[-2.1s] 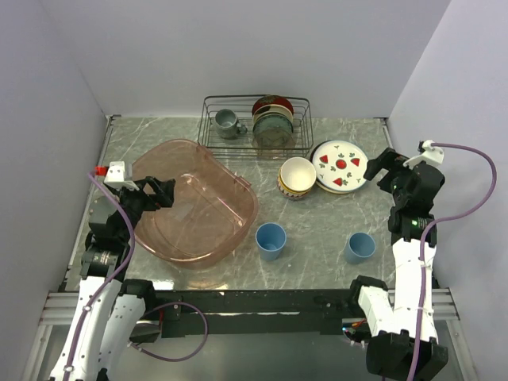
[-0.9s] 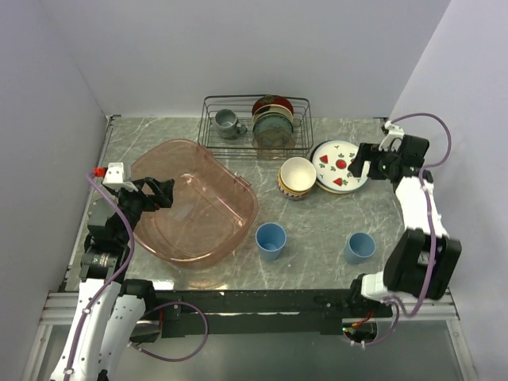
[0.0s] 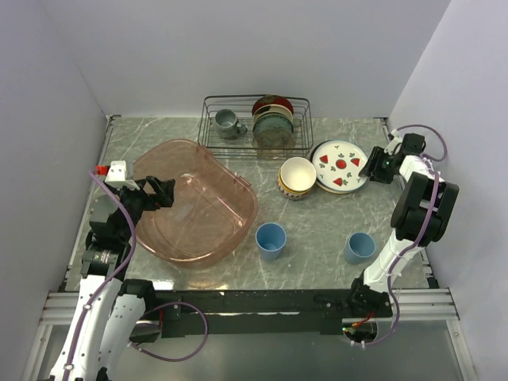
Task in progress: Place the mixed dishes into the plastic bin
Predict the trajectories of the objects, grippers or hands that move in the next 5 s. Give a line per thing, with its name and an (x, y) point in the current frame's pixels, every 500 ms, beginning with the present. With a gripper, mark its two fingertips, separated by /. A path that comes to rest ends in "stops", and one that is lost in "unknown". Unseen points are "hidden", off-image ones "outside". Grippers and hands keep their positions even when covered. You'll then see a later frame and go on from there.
robot's right gripper: (359, 175)/(370, 179) (364, 178)/(365, 178) (369, 175)/(369, 176) (368, 174)/(369, 174) (375, 169)/(375, 169) (377, 170)/(378, 170) (373, 180)/(374, 180) (368, 177)/(372, 179) (363, 177)/(368, 181) (362, 176)/(364, 178) (368, 168)/(369, 170)

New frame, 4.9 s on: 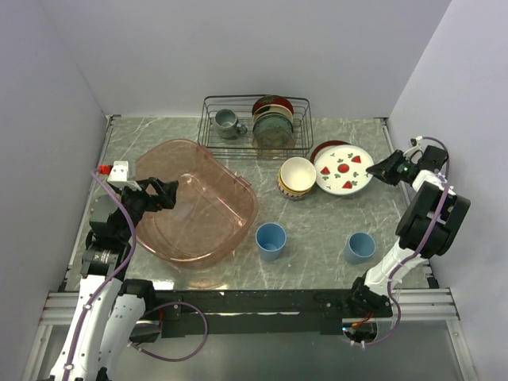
white watermelon-pattern plate: (344, 170) (349, 164) (354, 157) (349, 151) (329, 158) (316, 165) (312, 167) (284, 173) (227, 156) (200, 169) (184, 175)
robot's left gripper: (149, 180)/(177, 181) (152, 180)/(179, 182) (167, 176)/(188, 178) (209, 168)/(219, 161) (265, 167)/(282, 156) (282, 174)/(293, 169) (285, 171)/(286, 171) (256, 181)/(257, 181) (200, 172)/(200, 171) (177, 185)/(177, 185) (166, 192)/(166, 191)
robot's right gripper: (367, 169)/(369, 171) (370, 168)/(371, 169) (379, 160)/(380, 162) (377, 153)/(378, 155) (357, 157)/(358, 158) (345, 160)/(345, 161) (342, 163)/(342, 164) (333, 169)/(338, 169) (336, 174)/(346, 169) (336, 178)/(347, 173) (336, 178)/(347, 173)

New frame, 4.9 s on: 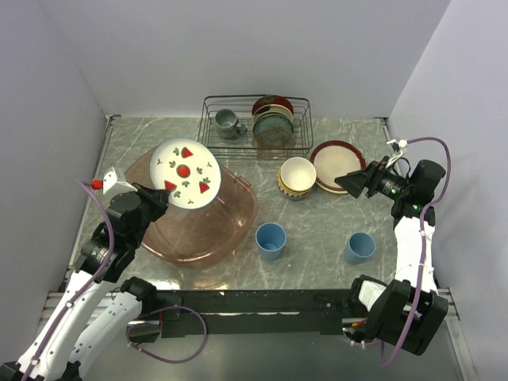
white watermelon-pattern plate: (185, 174) (178, 184) (176, 192) (180, 193) (178, 193) (178, 193) (177, 194) stops
robot's left gripper: (166, 190)/(167, 190) (161, 200)/(161, 200) (161, 206)/(161, 206) (164, 207)/(164, 206) (163, 206)/(164, 204) (160, 208)/(166, 198) (157, 210)/(170, 190) (155, 209)/(171, 189) (155, 211)/(172, 191) (151, 209)/(169, 189) (148, 206)/(167, 187)

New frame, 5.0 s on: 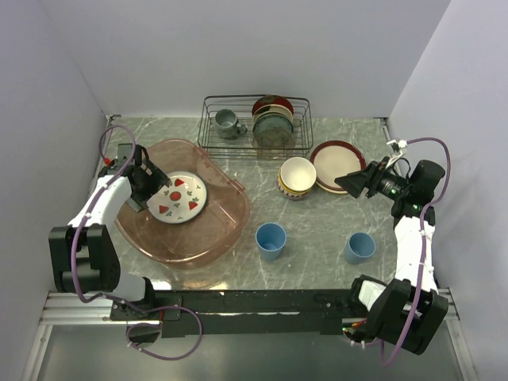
robot's left gripper: (147, 206)/(166, 187) (144, 187)/(165, 170) (148, 191)/(172, 183) stops
robot's right gripper: (336, 178)/(348, 174) (336, 179)/(348, 175) (340, 179)/(357, 177) (348, 177)/(369, 178) (352, 170)/(373, 170) (352, 167)/(374, 166) (352, 163)/(373, 162) (349, 164)/(368, 163) (348, 166)/(365, 166) (356, 166)/(361, 166) (360, 164)/(363, 164)

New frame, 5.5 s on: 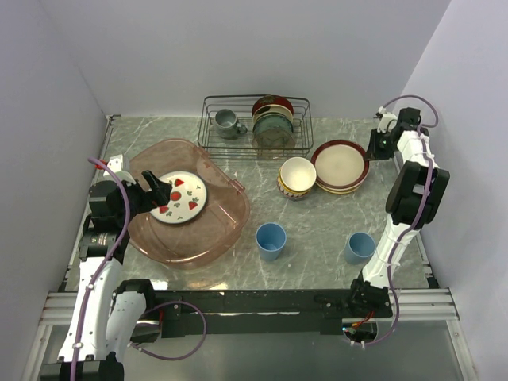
robot's right gripper: (365, 159)/(367, 159) (366, 162)/(368, 162) (365, 165)/(368, 165) (357, 165)/(372, 165) (355, 163)/(362, 162) (361, 161)/(364, 161) (364, 161)/(367, 161) (368, 161)/(369, 161) (370, 163)/(372, 163) stops

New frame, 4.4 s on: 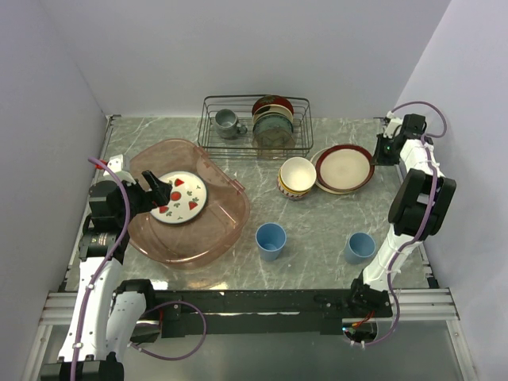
robot's right gripper: (372, 163)/(373, 164) (374, 165)/(375, 165) (375, 164)/(376, 164) (379, 165)/(380, 165) (378, 169)/(379, 169) (373, 169)/(378, 171) (366, 173)/(373, 175) (363, 170)/(370, 172) (364, 172)/(365, 173) (368, 167)/(368, 167) (372, 163)/(372, 163)

